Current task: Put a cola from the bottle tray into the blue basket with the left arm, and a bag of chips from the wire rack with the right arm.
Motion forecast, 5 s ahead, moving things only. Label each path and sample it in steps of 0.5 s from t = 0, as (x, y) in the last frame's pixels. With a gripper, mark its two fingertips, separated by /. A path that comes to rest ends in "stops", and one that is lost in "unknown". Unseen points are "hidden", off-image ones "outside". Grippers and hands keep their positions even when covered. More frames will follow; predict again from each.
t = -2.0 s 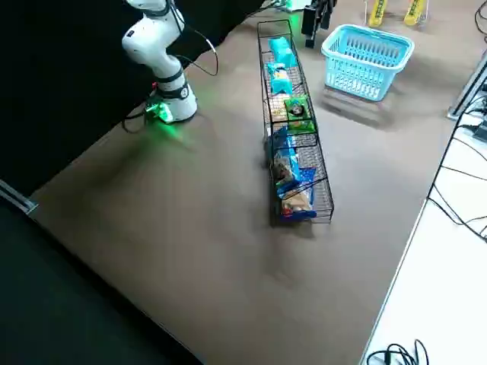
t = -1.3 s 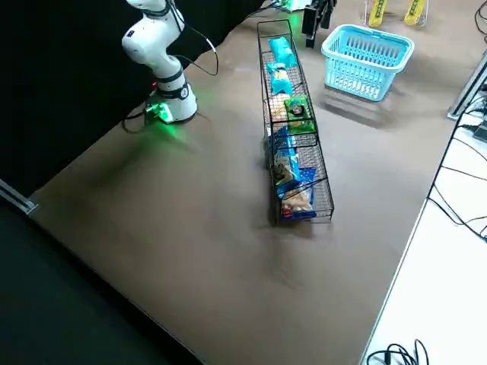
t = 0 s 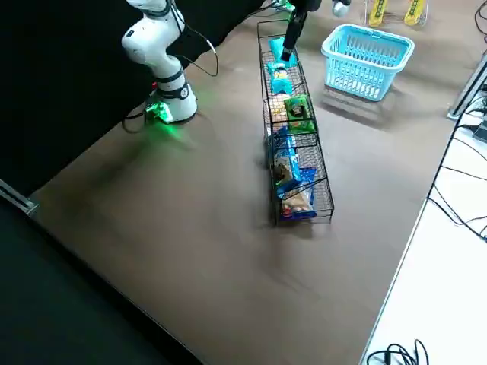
light blue chip bag: (279, 78) (278, 79) (278, 80) (277, 81) (276, 82) (275, 83) (273, 84) (279, 73) (285, 59) (295, 45) (317, 29)
right gripper: (284, 61)/(291, 45) (281, 72)/(287, 59) (280, 79)/(284, 68) (279, 79)/(282, 71) (279, 78)/(280, 73) (278, 78)/(279, 73) (276, 78)/(279, 74) (282, 65)/(284, 62) (288, 51)/(291, 48) (294, 40)/(296, 36) outside

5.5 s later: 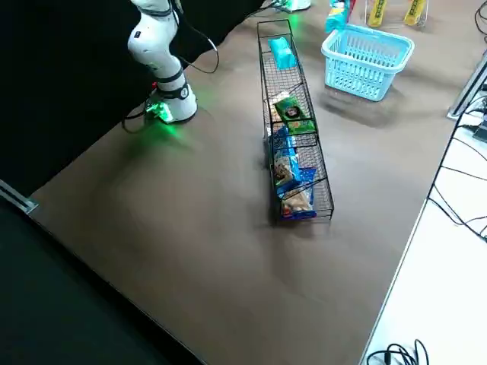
light blue chip bag: (337, 14) (356, 25) (376, 35) (391, 43) hidden hidden hidden hidden hidden hidden hidden
red cola bottle: (348, 5) (349, 12) (349, 19) (349, 27) (346, 34) (344, 41) (345, 46) (345, 48) stops
left gripper: outside outside outside (353, 8)/(355, 5) (352, 16)/(353, 12) (350, 23)/(352, 18) outside outside outside outside outside
right gripper: outside outside outside (391, 35)/(393, 30) (388, 41)/(385, 32) (382, 46)/(376, 33) (354, 36)/(362, 20) (339, 38)/(350, 20) (325, 42)/(338, 23) (311, 46)/(326, 25) (297, 49)/(313, 30)

